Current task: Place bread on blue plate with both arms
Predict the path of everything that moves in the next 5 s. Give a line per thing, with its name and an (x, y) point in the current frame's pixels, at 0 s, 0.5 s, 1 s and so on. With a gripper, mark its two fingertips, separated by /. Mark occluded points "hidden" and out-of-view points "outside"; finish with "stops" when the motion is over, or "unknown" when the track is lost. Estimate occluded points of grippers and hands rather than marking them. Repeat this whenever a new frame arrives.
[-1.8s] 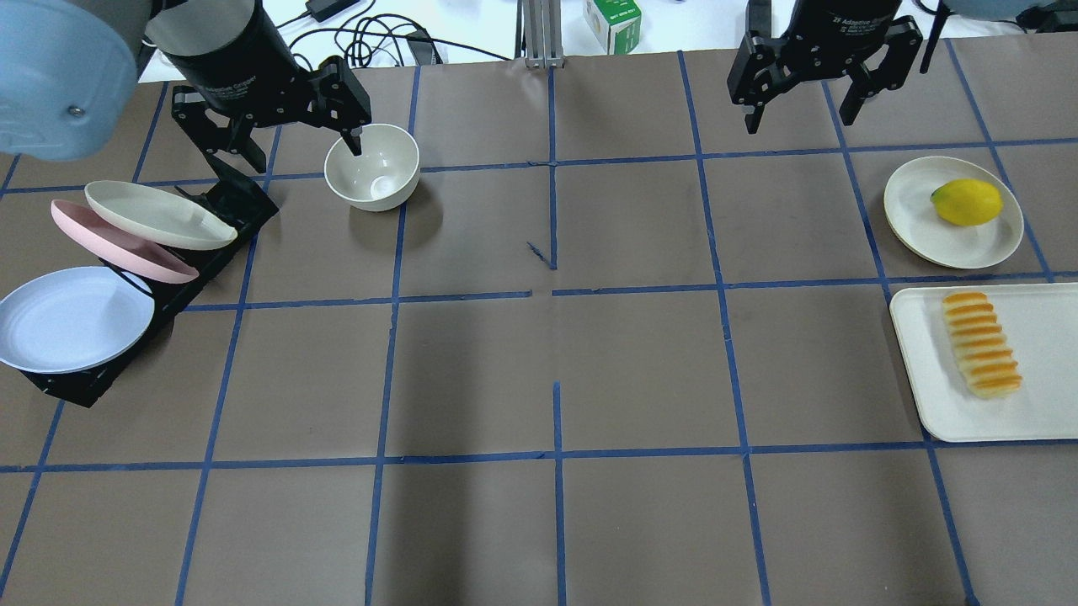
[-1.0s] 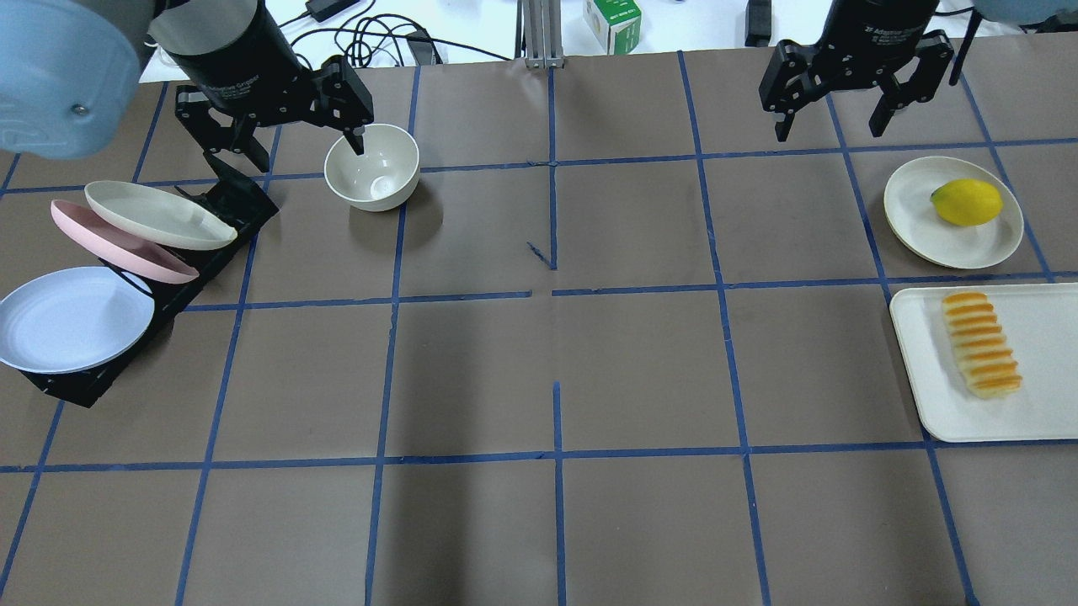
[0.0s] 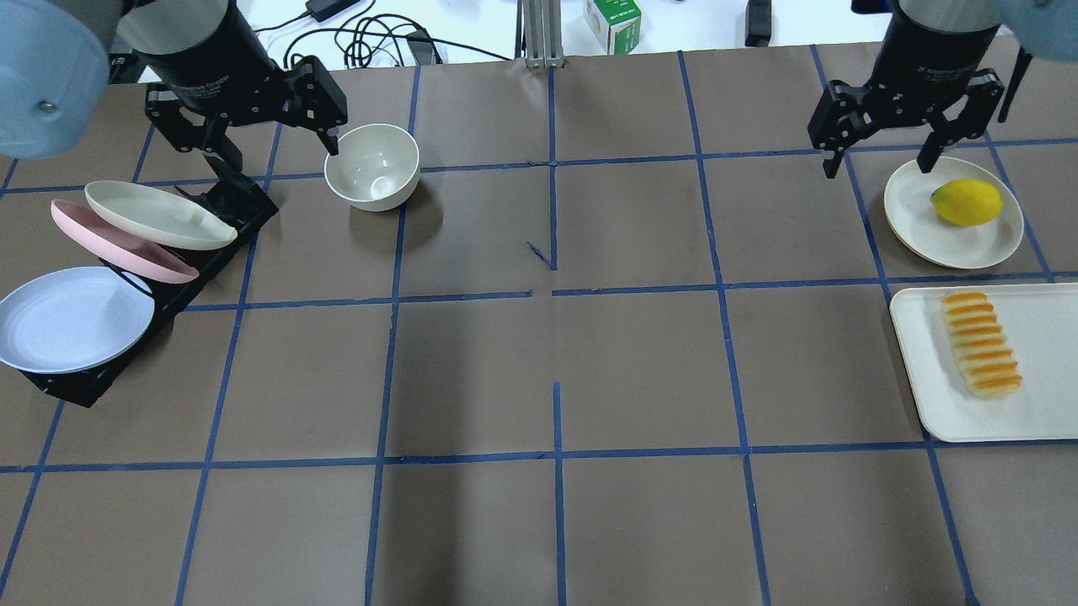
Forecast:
blue plate: (74, 318) (74, 318) (74, 318) (74, 318) (74, 318) (74, 318) (74, 318) (74, 318) (70, 319) (56, 322) (22, 318)
robot's left gripper: (242, 166)/(330, 150) (125, 158)/(215, 130) (17, 175)/(119, 146) outside outside outside outside/(16, 313) outside/(11, 327) outside/(6, 347) outside outside
robot's right gripper: (827, 173)/(915, 169) (880, 222)/(966, 216) (942, 269)/(1018, 262) (956, 303)/(1028, 295) (964, 312)/(1034, 304) (965, 329)/(1033, 322) (965, 338)/(1032, 332) (965, 342)/(1030, 337) stops

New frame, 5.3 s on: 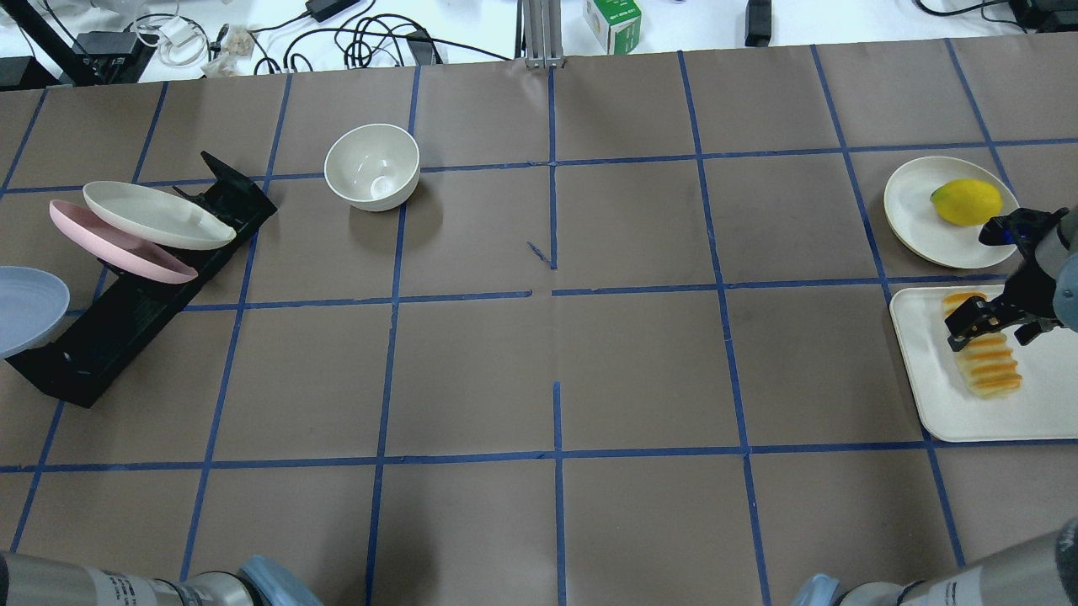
blue plate: (0, 313) (69, 264) (139, 214) (240, 181) (442, 198) (550, 245) (562, 273) stops
striped bread loaf: (982, 343) (998, 334) (1014, 325) (1021, 314) (1002, 296) (973, 293) (933, 283) (896, 277) (839, 281) (762, 292) (645, 307)
robot's left gripper: outside outside outside (177, 209)/(177, 209) (385, 220)/(385, 220) (487, 272)/(487, 272) (501, 296)/(501, 296) (461, 253)/(501, 222) (393, 190)/(456, 158) (309, 212)/(393, 190) (278, 227)/(371, 229)
robot's right gripper: (955, 345)/(1018, 341) (963, 348)/(997, 345) (1000, 342)/(1010, 341) (1015, 310)/(1025, 310) (994, 293)/(1002, 292) (966, 292)/(974, 292) (925, 283)/(933, 282) (888, 273)/(896, 272) (833, 277)/(841, 276) (754, 280)/(762, 280) (631, 297)/(638, 297)

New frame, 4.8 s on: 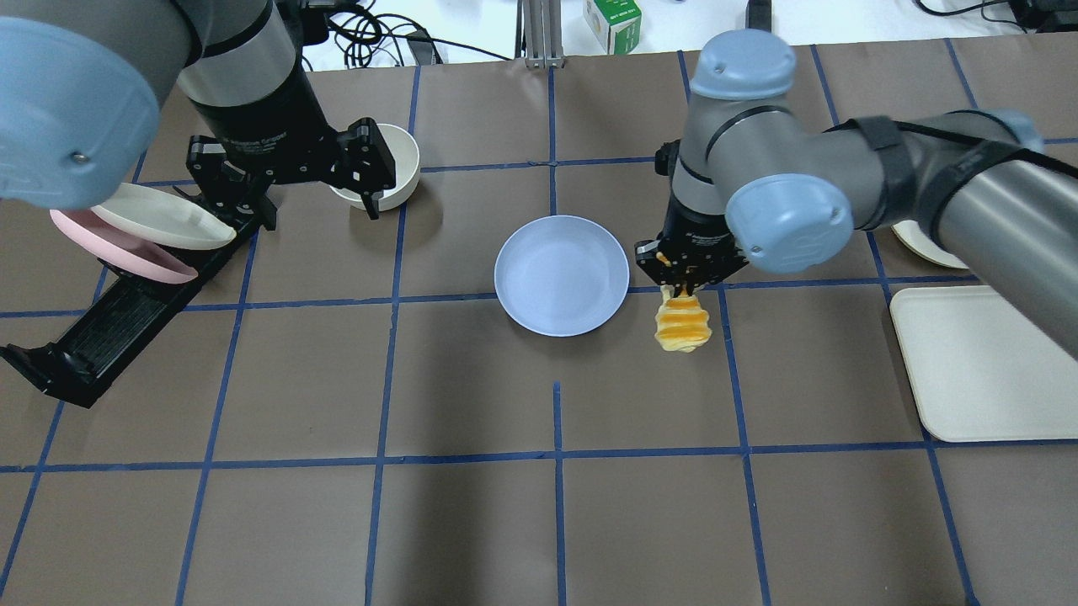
striped bread loaf: (682, 311) (568, 299) (548, 288) (547, 284) (556, 283) (570, 275) (581, 269) stops
robot's left gripper: (278, 226)/(371, 215) (299, 228)/(386, 237) (306, 227)/(391, 233) (311, 213)/(395, 219) (310, 210)/(395, 214) (310, 208)/(394, 213) (309, 207)/(394, 213) (306, 213)/(391, 219) (302, 220)/(388, 226) (275, 210)/(363, 219) (283, 210)/(370, 217)
robot's right gripper: (672, 298)/(679, 298) (562, 287)/(569, 288) (535, 266)/(541, 267) (545, 273)/(552, 273) (539, 268)/(572, 269) (560, 224)/(622, 232) (638, 178)/(708, 173) (731, 159)/(809, 147) (745, 156)/(830, 143) (718, 156)/(804, 145) (717, 155)/(800, 147)

